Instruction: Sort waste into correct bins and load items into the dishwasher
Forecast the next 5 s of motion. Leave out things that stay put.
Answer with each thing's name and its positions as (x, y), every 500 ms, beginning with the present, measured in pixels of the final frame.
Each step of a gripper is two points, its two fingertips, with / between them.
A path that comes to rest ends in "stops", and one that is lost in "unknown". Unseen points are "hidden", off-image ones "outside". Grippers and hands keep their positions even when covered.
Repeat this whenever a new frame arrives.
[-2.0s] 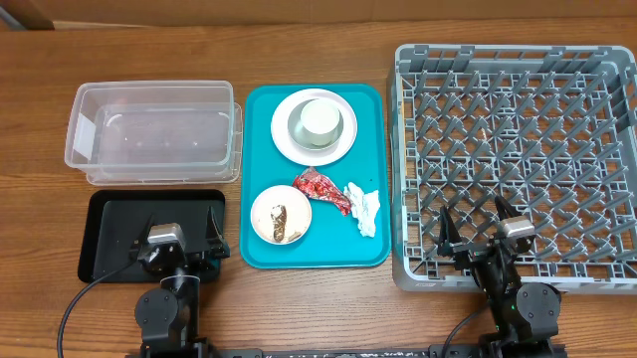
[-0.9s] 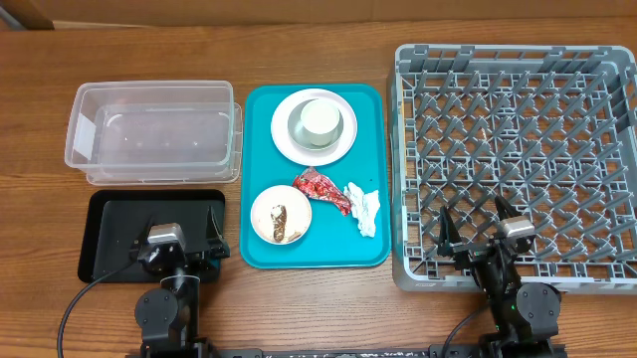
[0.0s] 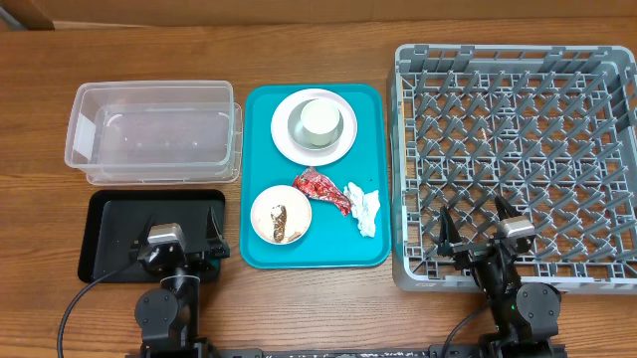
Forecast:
robot's left gripper: (156, 215)/(209, 207) (156, 215)/(209, 207) (156, 215)/(209, 207) (156, 215)/(209, 207) (156, 215)/(209, 207) (154, 209)/(208, 203) (151, 211)/(213, 214) (168, 206)/(226, 206) (208, 188)/(230, 186) (291, 205)/(314, 209) (322, 207)/(333, 210)

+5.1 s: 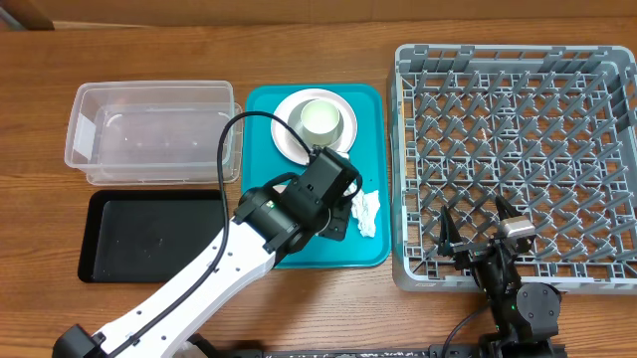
small pinkish-white bowl: (281, 215) hidden hidden (281, 215) (282, 214) (283, 214) (283, 214) (286, 214) (279, 212) (253, 201) (204, 202)
white rice: hidden hidden hidden (281, 216) (282, 215) (283, 215) (283, 215) (286, 215) (279, 213) (253, 203) (203, 204)
robot's left gripper: (329, 208)/(332, 208) (337, 215)/(340, 216) (314, 214)/(329, 218) (309, 223)/(319, 226) (303, 224)/(315, 228) (306, 222)/(316, 225) (309, 219)/(318, 222) (312, 224)/(312, 224) (312, 217)/(312, 217) (292, 206)/(292, 206) (225, 190)/(225, 190)

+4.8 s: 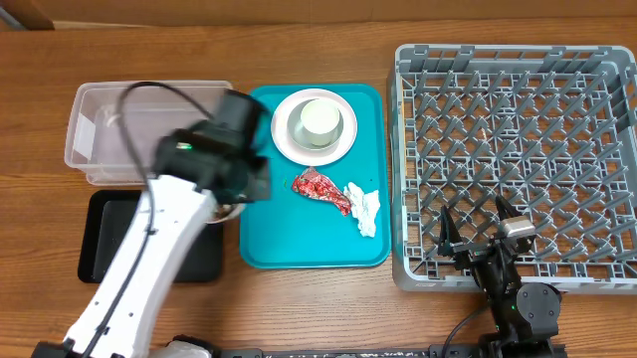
small pinkish-white bowl: (217, 193) (185, 216) (163, 216) (140, 213) (138, 208) (142, 207) (147, 202) (150, 202) (150, 200) (153, 199) (170, 197)
brown food scrap: (216, 203) (181, 225) hidden hidden (132, 252) (118, 271) stops
white rice: (217, 195) (183, 219) (159, 222) (136, 224) (142, 249) (148, 251) stops
robot's left gripper: (247, 187)/(247, 187) (204, 201)/(205, 200) (166, 208)/(166, 207) (140, 200)/(140, 200) (137, 200)/(137, 200) (142, 200)/(142, 200) (146, 197)/(145, 197) (146, 196)/(146, 196) (145, 195)/(145, 195) (144, 193)/(144, 193) (156, 191)/(156, 191)

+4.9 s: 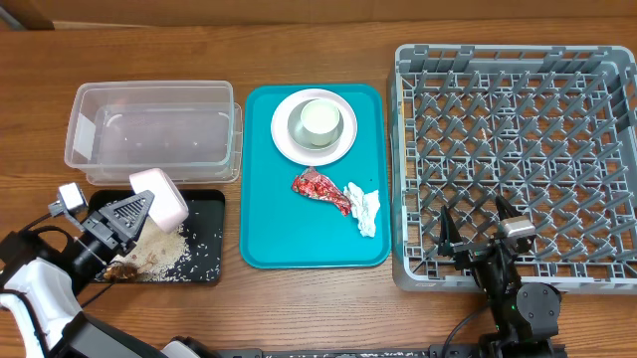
small pinkish-white bowl: (159, 200) (213, 184) (270, 198) (292, 221) (291, 228) stops
robot's left gripper: (152, 193)/(152, 193) (196, 167)/(196, 167) (308, 197)/(308, 197) (318, 221)/(319, 221) (303, 229)/(320, 231) (324, 184)/(338, 184) (329, 188)/(348, 180) (326, 192)/(340, 185) (319, 174)/(319, 174) (315, 180)/(335, 170) (326, 201)/(341, 185)

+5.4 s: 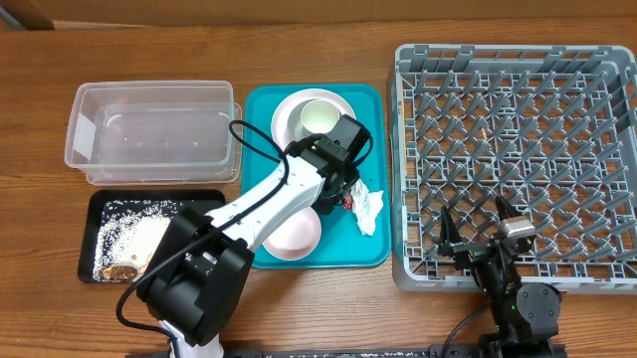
red foil wrapper: (324, 190) (324, 190) (324, 190) (324, 192) (320, 184) (299, 161) (255, 151) hidden hidden (175, 145) (183, 145)
crumpled white napkin: (366, 206) (366, 206) (366, 206) (365, 208) (355, 199) (327, 173) (285, 169) (281, 183) stops
robot's left gripper: (327, 198)/(342, 180) (328, 199)/(340, 185) (329, 195)/(336, 188) (331, 194)/(332, 194) (328, 186)/(329, 186) (298, 144)/(298, 144) (271, 142)/(271, 142) (262, 128)/(262, 128) (187, 128)/(187, 128) (171, 144)/(176, 134) (179, 138)/(187, 124)

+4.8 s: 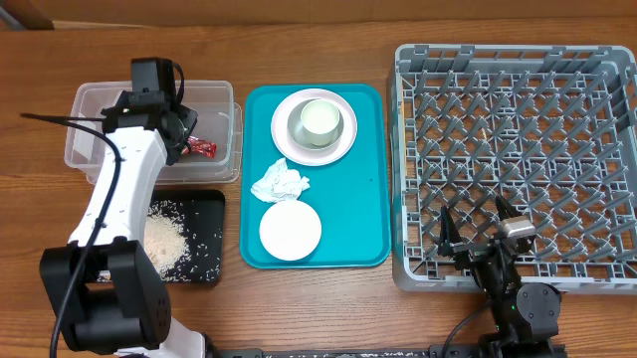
crumpled white napkin: (281, 183) (281, 183) (281, 183) (281, 183) (281, 183) (281, 183) (281, 183) (280, 184) (280, 184) (269, 161) (257, 138)
robot's left gripper: (170, 143)/(179, 125) (214, 142)/(229, 130) (264, 157)/(286, 154) (274, 168)/(298, 168) (277, 176)/(302, 180) (280, 173)/(308, 181) (279, 178)/(308, 185) (279, 178)/(303, 185) (285, 180)/(297, 183) (290, 180)/(291, 180) (287, 135)/(287, 135)

